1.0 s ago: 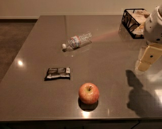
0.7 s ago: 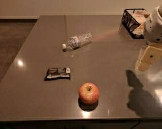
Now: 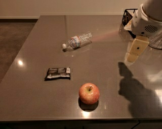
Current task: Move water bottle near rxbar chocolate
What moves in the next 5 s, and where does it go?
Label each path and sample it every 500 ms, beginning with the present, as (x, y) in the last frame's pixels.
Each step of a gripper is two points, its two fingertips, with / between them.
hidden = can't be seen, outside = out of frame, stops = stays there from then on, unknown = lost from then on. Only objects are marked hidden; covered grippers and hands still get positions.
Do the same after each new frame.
clear plastic water bottle: (78, 41) (78, 41) (78, 41) (78, 41) (78, 41) (78, 41) (78, 41) (76, 42) (75, 43) (73, 50) (70, 56)
robot gripper: (128, 64)/(125, 28) (120, 58)/(117, 26) (112, 51)/(108, 23) (105, 46)/(100, 22) (98, 45)/(92, 22) (94, 45)/(87, 25) (89, 45)/(82, 28) (87, 44)/(81, 32) (86, 44)/(81, 35) (84, 50)/(79, 41) (82, 57)/(77, 48)

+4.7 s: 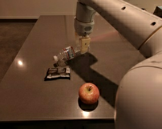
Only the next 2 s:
clear plastic water bottle: (72, 52) (69, 58) (67, 60) (66, 58) (65, 57)
robot gripper: (83, 53)/(78, 44) (81, 59)/(76, 50) (80, 63)/(74, 51) (81, 65)/(73, 49) (81, 67)/(71, 47)

